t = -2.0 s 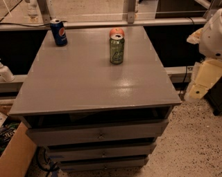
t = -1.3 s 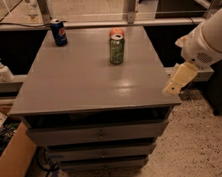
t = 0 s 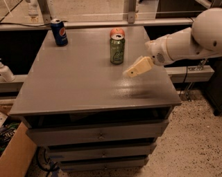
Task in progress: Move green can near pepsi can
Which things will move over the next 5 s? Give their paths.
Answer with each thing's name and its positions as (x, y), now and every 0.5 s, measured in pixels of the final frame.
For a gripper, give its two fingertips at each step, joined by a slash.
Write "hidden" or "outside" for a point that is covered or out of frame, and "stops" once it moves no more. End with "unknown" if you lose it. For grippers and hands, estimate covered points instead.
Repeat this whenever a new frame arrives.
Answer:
green soda can: (117, 49) (117, 49) (117, 49) (117, 49) (117, 49) (117, 49) (114, 46) (101, 45) (87, 44) (82, 34) (77, 31)
cream robot gripper: (125, 75)/(146, 44) (115, 70)/(134, 41) (111, 68)/(128, 41) (108, 68)/(125, 41) (107, 65)/(122, 40) (106, 57)/(117, 37) (105, 46)/(111, 33) (93, 44)/(100, 34) (78, 42)/(86, 33) (72, 33)/(80, 24) (67, 32)/(75, 21)

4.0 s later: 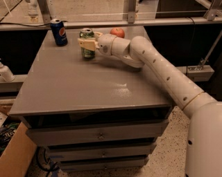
green soda can: (87, 44) (82, 34) (77, 31) (74, 34) (73, 37) (72, 37) (72, 35) (73, 34) (73, 35) stops
cream robot gripper: (78, 42)/(86, 33) (72, 33)/(80, 24) (67, 32)/(75, 21) (64, 35)/(71, 23) (63, 38)/(70, 26) (62, 38)/(69, 26) (62, 35)/(70, 25) (63, 34)/(70, 24) (63, 34)/(71, 25) (65, 36)/(74, 25) (69, 39)/(81, 25)

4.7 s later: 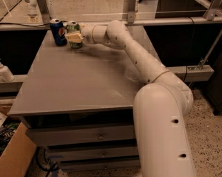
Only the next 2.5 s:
cream robot gripper: (65, 37)/(75, 25) (70, 40)/(84, 25) (75, 43)/(93, 25) (84, 47)/(104, 26) (100, 51)/(118, 29) (114, 53)/(135, 31)

